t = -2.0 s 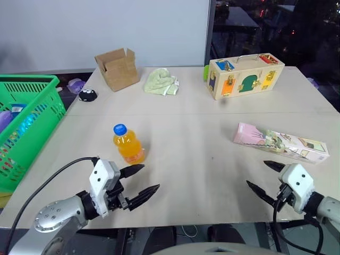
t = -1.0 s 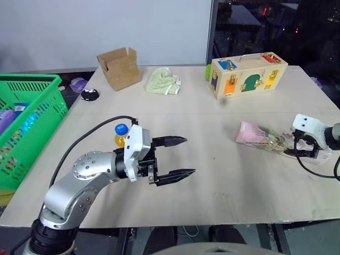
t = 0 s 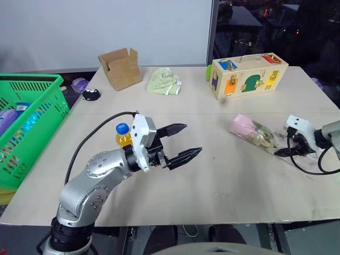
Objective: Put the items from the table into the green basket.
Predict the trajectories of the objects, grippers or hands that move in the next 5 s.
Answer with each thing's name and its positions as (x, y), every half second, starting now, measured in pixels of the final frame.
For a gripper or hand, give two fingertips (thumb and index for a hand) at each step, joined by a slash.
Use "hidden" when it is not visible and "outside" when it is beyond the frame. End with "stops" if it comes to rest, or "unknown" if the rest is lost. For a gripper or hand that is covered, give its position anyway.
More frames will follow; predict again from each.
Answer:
pink toy box: (274, 142) (257, 131) (241, 118) (224, 106) (198, 112) (161, 92) (110, 55) (53, 40) (34, 70) (14, 101) (3, 120)
orange juice bottle with blue cap: (129, 145) (129, 145) (129, 145) (129, 145) (129, 145) (129, 145) (129, 145) (130, 145) (134, 142) (138, 140) (140, 138)
left gripper: (187, 125)/(202, 148) (192, 124)/(206, 142) (195, 123)/(208, 136) (198, 122)/(210, 130) (212, 113)/(211, 122) (180, 87)/(178, 92) (125, 43)/(127, 47) (69, 20)/(73, 24) outside outside outside
right gripper: (280, 141)/(274, 154) (263, 137)/(257, 146) (246, 132)/(240, 138) (228, 126)/(224, 130) (205, 138)/(200, 141) (198, 132)/(192, 141) (197, 118)/(188, 136) (180, 104)/(170, 129) (155, 88)/(141, 113) (130, 71)/(112, 96) (125, 61)/(104, 88)

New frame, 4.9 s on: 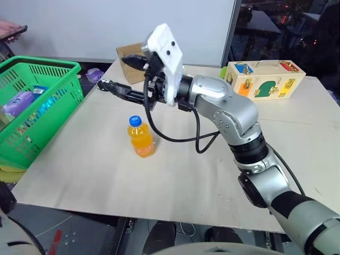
pink toy box: (3, 120) (2, 123) (3, 126) hidden hidden hidden (2, 120) (3, 114) (7, 105) (5, 111) (3, 117)
orange juice bottle with blue cap: (141, 138) (138, 139) (137, 139) (134, 140) (132, 141) hidden hidden hidden (21, 141) (14, 148) (8, 155)
black smartphone: (13, 33) (10, 37) (8, 40) (4, 41) (2, 41) (9, 38) (17, 36) (23, 34) (24, 34) (17, 38) (9, 42)
left gripper: outside outside (120, 136)/(135, 149) (127, 134)/(143, 147) (133, 133)/(149, 143) outside outside outside outside outside (131, 113)/(150, 123)
right gripper: (121, 58)/(98, 86) (145, 72)/(127, 98) (165, 84)/(152, 107) (173, 103)/(164, 127) (180, 118)/(175, 144) (153, 103)/(145, 131) (126, 88)/(115, 118) (109, 85)/(101, 117) (114, 88)/(109, 120) (156, 95)/(147, 120) (199, 102)/(186, 120)
human hand: (22, 26)/(18, 37) (18, 30)/(14, 42) (15, 34)/(12, 46) outside outside outside (28, 29)/(24, 41) (31, 28)/(27, 40) (32, 28)/(27, 40) (24, 32)/(19, 44) (15, 36)/(10, 49)

